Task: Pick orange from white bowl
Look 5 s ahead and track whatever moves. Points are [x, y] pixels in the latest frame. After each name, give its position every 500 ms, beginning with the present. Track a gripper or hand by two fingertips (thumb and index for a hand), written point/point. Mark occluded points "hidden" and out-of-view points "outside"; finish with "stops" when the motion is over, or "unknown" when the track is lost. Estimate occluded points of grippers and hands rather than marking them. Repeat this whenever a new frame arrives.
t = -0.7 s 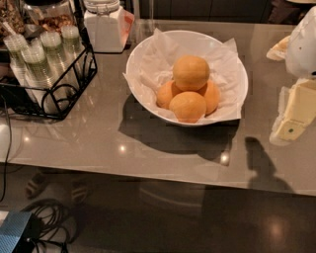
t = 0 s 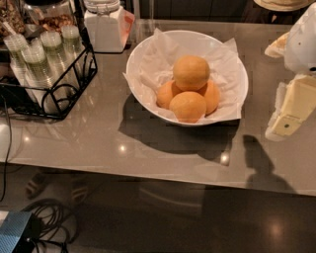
cream robot gripper: [270, 137]/[266, 52] [256, 129]/[256, 50] [243, 120]/[246, 47] [234, 114]/[241, 45] [223, 111]/[229, 44] [210, 106]/[217, 44] [200, 104]/[206, 45] [190, 103]/[196, 48] [180, 103]/[185, 51] [177, 102]/[183, 52] [173, 94]/[180, 54]
human hand: outside outside outside [250, 24]/[244, 27] [236, 19]/[232, 22] outside outside outside outside outside outside

